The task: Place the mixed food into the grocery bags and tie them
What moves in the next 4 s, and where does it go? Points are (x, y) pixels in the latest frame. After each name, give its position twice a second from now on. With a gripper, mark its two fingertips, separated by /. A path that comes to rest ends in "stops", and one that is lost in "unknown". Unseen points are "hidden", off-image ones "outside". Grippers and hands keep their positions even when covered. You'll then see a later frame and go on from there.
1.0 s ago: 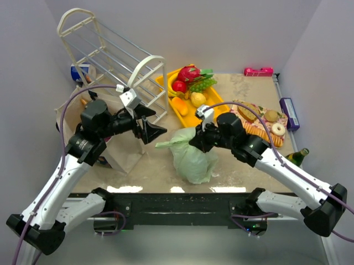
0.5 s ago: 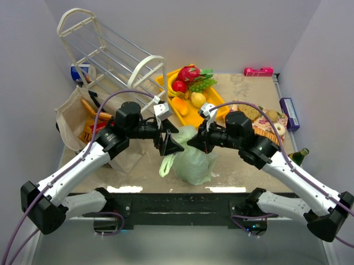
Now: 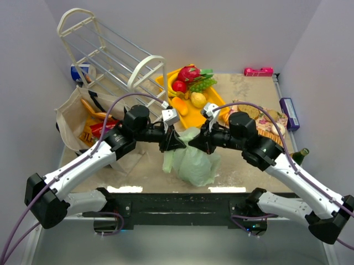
light green plastic bag: (194, 158) (182, 140) (157, 103) (128, 103) (114, 100) (88, 99) (96, 113) (98, 115) (99, 117)
robot's left gripper: (186, 144)/(186, 146) (171, 127)/(171, 127) (133, 89)/(133, 89) (98, 84)/(98, 84) (85, 82)/(85, 82) (62, 93)/(62, 93) (90, 119)/(90, 119) (82, 123)/(101, 116) (85, 95)/(109, 94)
robot's right gripper: (189, 142)/(189, 142) (192, 139)/(205, 124) (203, 130)/(222, 120) (207, 130)/(227, 123) (209, 131)/(229, 124) (212, 131)/(232, 124) (209, 132)/(230, 126) (211, 131)/(232, 125) (222, 112)/(245, 110)

